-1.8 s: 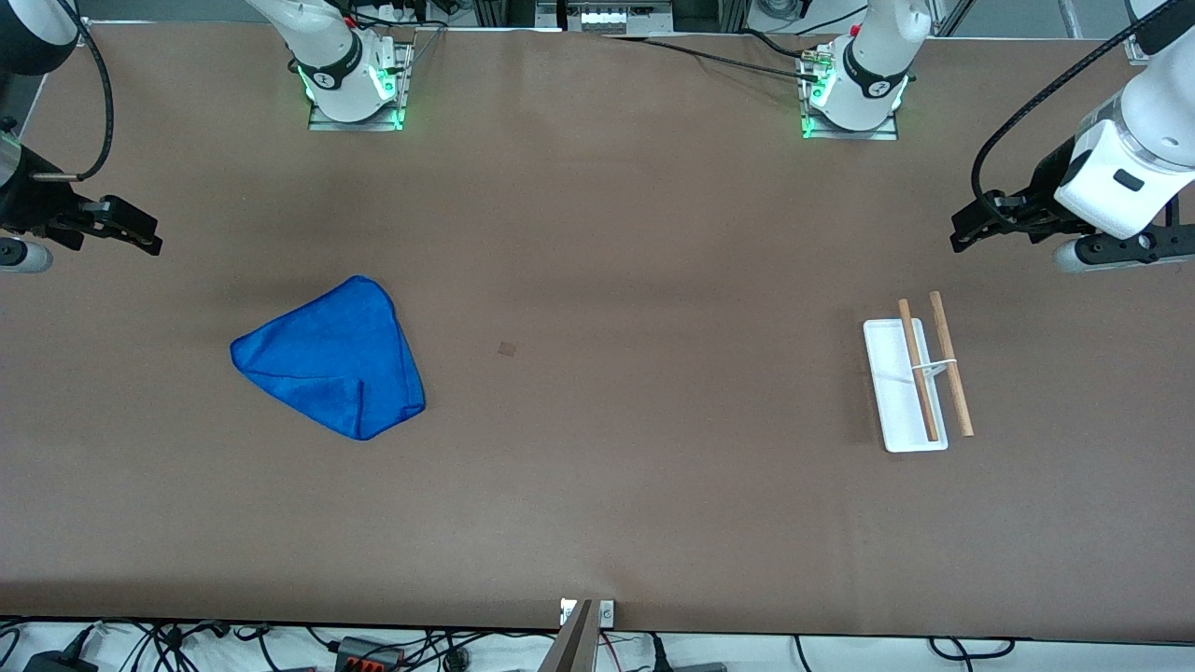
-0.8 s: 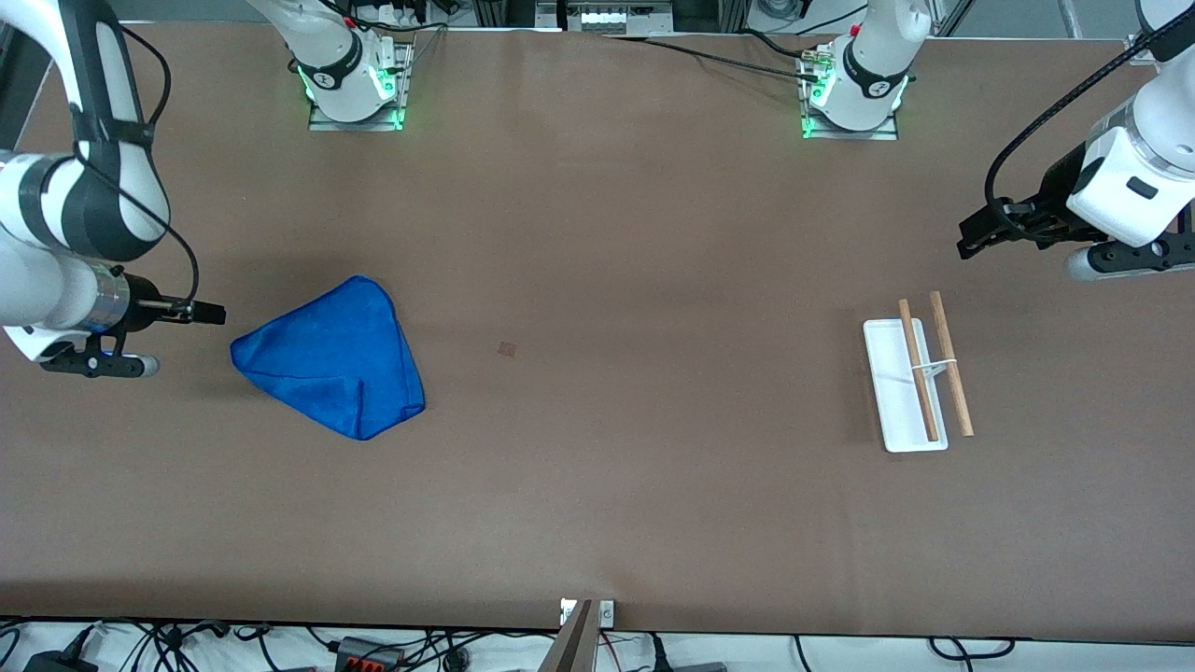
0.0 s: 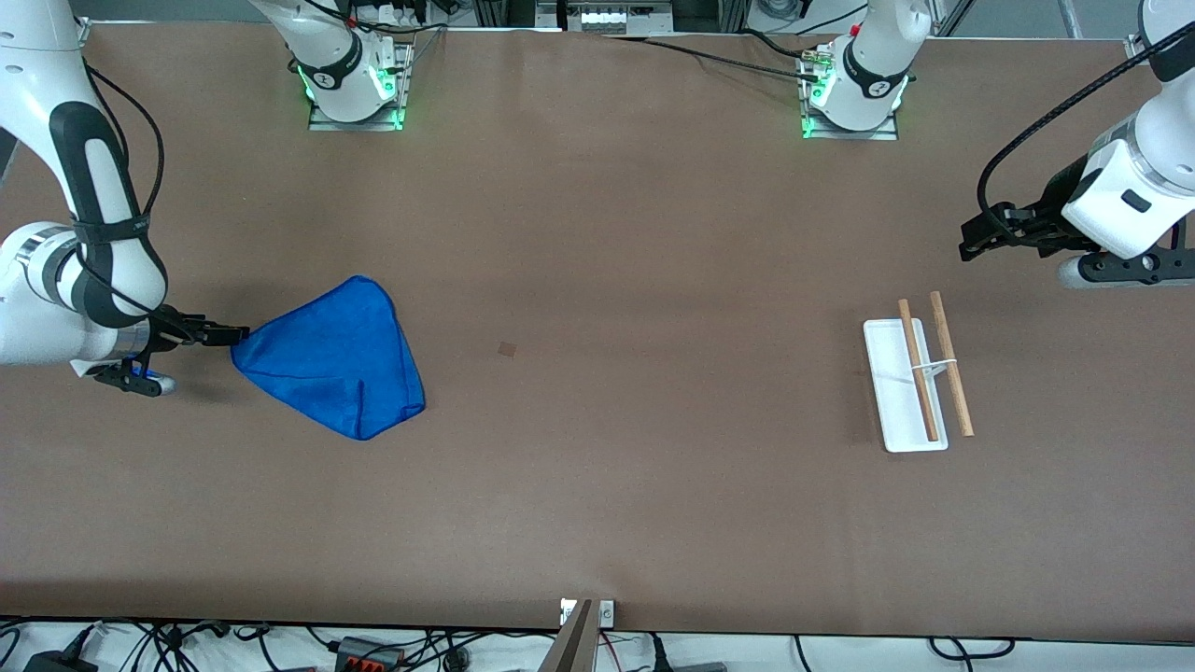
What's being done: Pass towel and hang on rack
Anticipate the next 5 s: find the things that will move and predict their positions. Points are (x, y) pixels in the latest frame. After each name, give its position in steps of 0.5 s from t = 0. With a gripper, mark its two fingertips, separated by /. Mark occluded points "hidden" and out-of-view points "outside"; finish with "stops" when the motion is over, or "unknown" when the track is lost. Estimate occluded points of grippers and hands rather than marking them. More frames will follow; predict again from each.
blue towel: (340, 357) (340, 357) (340, 357) (340, 357) (340, 357) (341, 358) (334, 355) (400, 358) (526, 353) (650, 324) (676, 298)
robot's left gripper: (964, 254)/(1035, 251) (965, 251)/(1035, 249) (964, 251)/(1034, 249) (964, 251)/(1034, 249) (964, 251)/(1034, 249) (964, 251)/(1034, 249) (960, 250)/(1029, 249) (960, 252)/(1028, 250) (969, 272)/(1029, 265) (927, 280)/(974, 297) (842, 321)/(876, 366)
robot's right gripper: (204, 321)/(245, 332) (225, 332)/(258, 340) (226, 339)/(251, 345) (231, 341)/(252, 346) (237, 344)/(253, 348) (249, 344)/(249, 345) (226, 335)/(227, 335) (332, 324)/(332, 324) (516, 301)/(516, 300) (652, 259)/(652, 259) (711, 220)/(712, 219)

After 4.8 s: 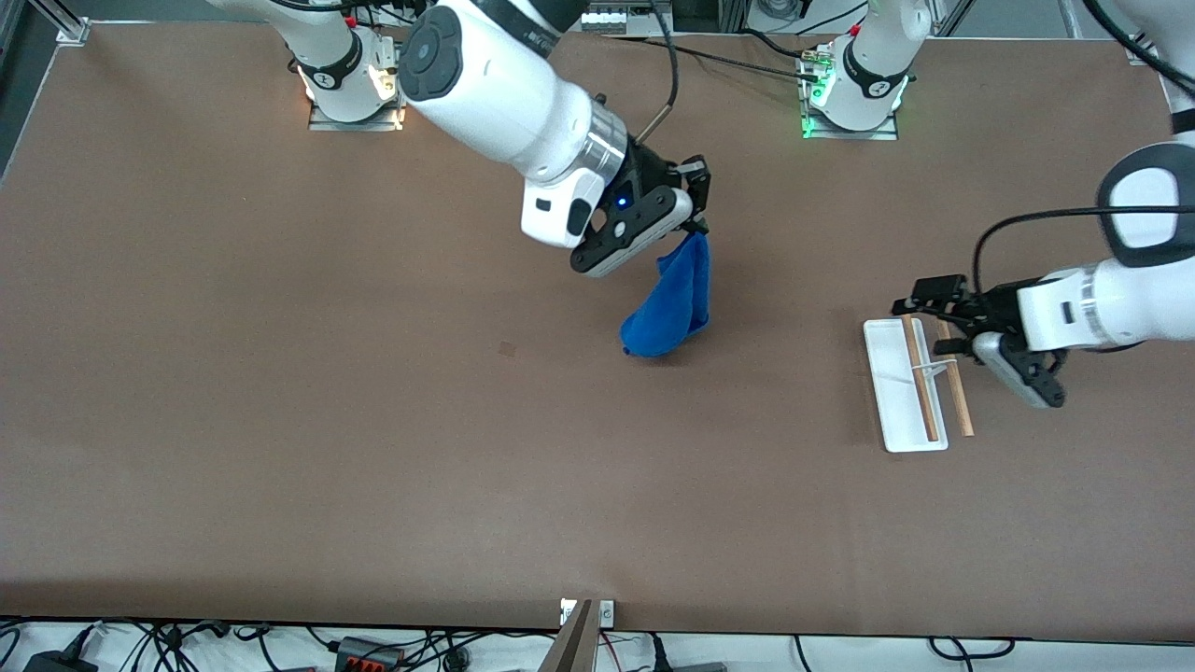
blue towel: (672, 301) (680, 295) (688, 289) (695, 284) (695, 287) (692, 289) (692, 291) (719, 327) (817, 351) (903, 362) (934, 377)
robot's left gripper: (898, 308)/(936, 344) (774, 317)/(805, 365) (748, 300)/(776, 348) (712, 283)/(735, 333) (704, 276)/(725, 327) (699, 291)/(710, 320) (703, 307)/(704, 309) (739, 318)/(740, 320) (861, 330)/(861, 332) (945, 341)/(946, 342) (989, 362)/(991, 364)
robot's right gripper: (697, 230)/(698, 230) (717, 213)/(718, 213) (719, 211)/(720, 211) (719, 211)/(720, 210) (719, 211)/(720, 210) (719, 211)/(720, 210) (719, 211)/(720, 210) (682, 243)/(712, 224) (502, 315)/(572, 294) (303, 378)/(372, 373) (169, 373)/(236, 382)

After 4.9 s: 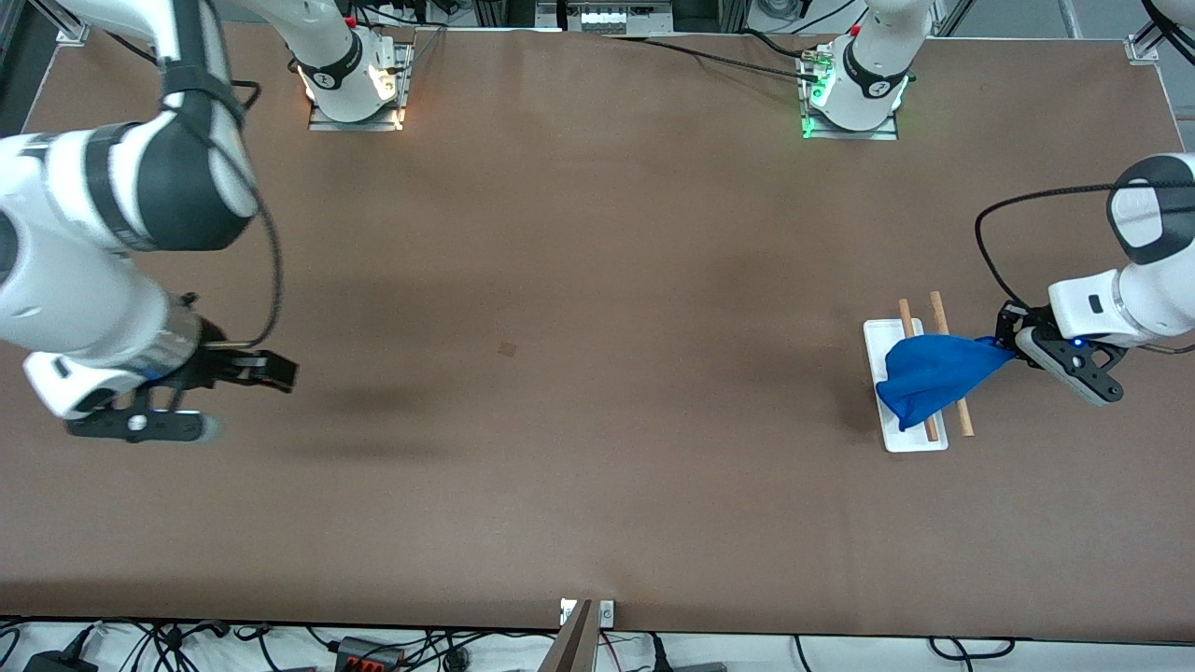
robot's left gripper: (991, 354)/(993, 355) (995, 372)/(996, 373) (999, 374)/(1000, 375) (973, 374)/(988, 388) (985, 367)/(1023, 406) (1018, 351)/(1054, 391) (1085, 331)/(1125, 375) (1071, 297)/(1115, 342) (1043, 284)/(1092, 325) (1018, 269)/(1077, 302) (1005, 271)/(1076, 284)
robot's right gripper: (213, 380)/(284, 384) (78, 332)/(150, 341) (74, 302)/(147, 305) (99, 277)/(169, 278) (96, 268)/(167, 268) stops

